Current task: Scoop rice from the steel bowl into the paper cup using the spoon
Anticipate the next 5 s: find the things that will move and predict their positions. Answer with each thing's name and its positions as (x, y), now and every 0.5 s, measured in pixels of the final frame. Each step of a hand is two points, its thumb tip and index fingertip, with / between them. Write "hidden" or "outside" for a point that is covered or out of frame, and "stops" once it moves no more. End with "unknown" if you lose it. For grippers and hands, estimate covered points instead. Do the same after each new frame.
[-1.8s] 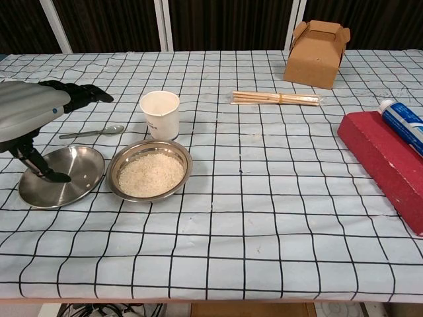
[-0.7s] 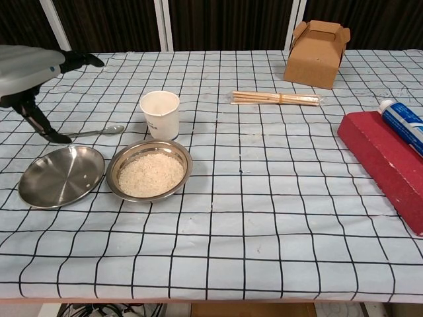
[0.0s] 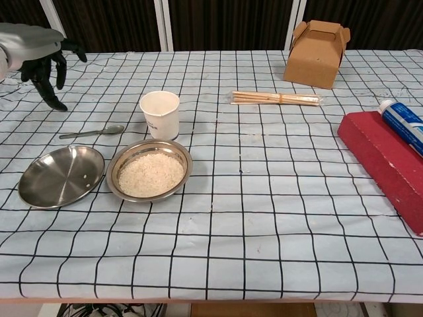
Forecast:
clear plastic spoon: (93, 133) (93, 133) (93, 133) (93, 133) (93, 133) (93, 133) (93, 133) (93, 134) (96, 132) (102, 108) (118, 107)
five-fingered robot hand: (65, 110)/(59, 87) (73, 120)/(79, 108) (75, 132)/(81, 122) (76, 138)/(82, 130) (76, 138)/(81, 130) (73, 138)/(79, 131) (73, 140)/(78, 133) (73, 140)/(78, 134) (78, 134)/(83, 129) (83, 108)/(89, 102) (97, 100)/(107, 96)

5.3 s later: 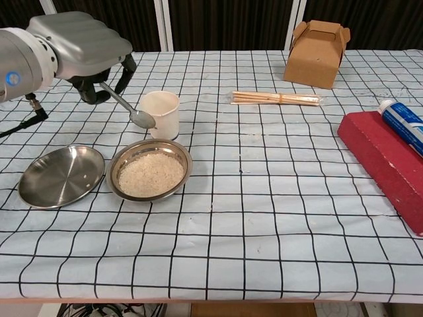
clear plastic spoon: (128, 106) (132, 134) (131, 145) (129, 148) (129, 151) (135, 158) (142, 160) (147, 161) (150, 161) stops
five-fingered robot hand: (106, 95)/(117, 92) (114, 114)/(124, 112) (118, 124)/(129, 123) (119, 128)/(130, 127) (120, 131)/(131, 130) (126, 139)/(137, 136) (133, 141)/(144, 139) (137, 142)/(149, 140) (139, 142)/(151, 140) (138, 144)/(150, 142) (135, 142)/(148, 139)

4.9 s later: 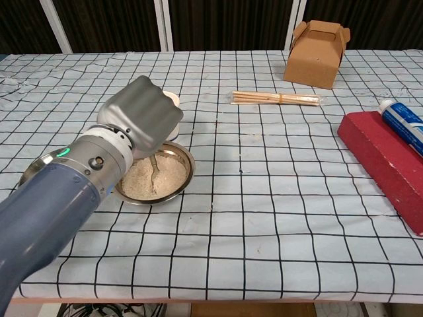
clear plastic spoon: (153, 160) (150, 157) (150, 158) (148, 153) (145, 150) (138, 149) (125, 144) (124, 124) (120, 90) (118, 72) (124, 74)
five-fingered robot hand: (136, 143)/(149, 140) (132, 141)/(145, 137) (131, 143)/(143, 138) (130, 137)/(140, 131) (125, 135)/(134, 128) (115, 137)/(123, 129) (101, 133)/(109, 125) (99, 114)/(106, 107) (94, 81)/(101, 73) (93, 63)/(100, 56) (101, 64)/(108, 58)

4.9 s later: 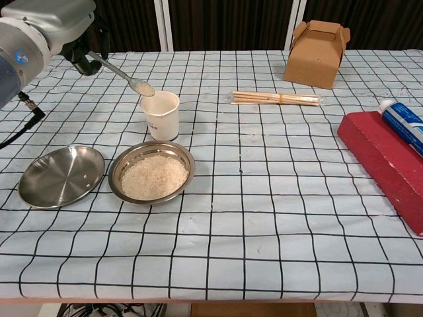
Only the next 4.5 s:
clear plastic spoon: (122, 74) (134, 76) (143, 76) (159, 73) (162, 72) (154, 67) (110, 74) (52, 115) (50, 150) (58, 171)
five-fingered robot hand: (98, 65)/(105, 58) (113, 61)/(121, 55) (125, 55)/(135, 52) (147, 51)/(158, 49) (154, 50)/(166, 49) (144, 44)/(156, 41) (92, 52)/(104, 47) (28, 99)/(38, 94) (26, 138)/(35, 132) (15, 158)/(26, 138)

